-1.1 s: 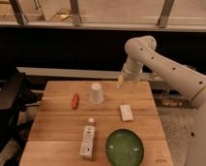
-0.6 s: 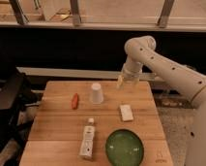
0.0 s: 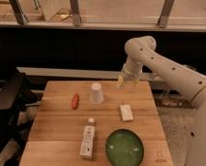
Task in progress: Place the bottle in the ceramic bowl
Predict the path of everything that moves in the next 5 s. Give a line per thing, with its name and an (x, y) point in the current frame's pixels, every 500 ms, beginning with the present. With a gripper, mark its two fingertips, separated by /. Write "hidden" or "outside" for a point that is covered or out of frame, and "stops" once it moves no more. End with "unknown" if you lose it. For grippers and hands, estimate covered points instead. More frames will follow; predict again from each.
robot's right gripper: (118, 90)/(133, 88) (118, 90)/(133, 88) (118, 90)/(133, 88) (117, 90)/(133, 88) (106, 93)/(121, 90) (94, 107)/(109, 103) (90, 113)/(105, 108) (87, 117)/(103, 111) (79, 125)/(95, 120) (81, 128)/(97, 123) (81, 133)/(96, 129)

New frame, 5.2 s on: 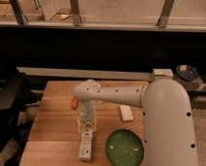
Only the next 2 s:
clear plastic bottle with white label: (86, 142) (85, 138) (93, 130) (109, 125) (120, 128)
robot's right gripper: (82, 134)/(93, 131) (84, 130)/(86, 130) (89, 122)/(91, 122) (108, 115)/(109, 115) (116, 120)/(124, 119)

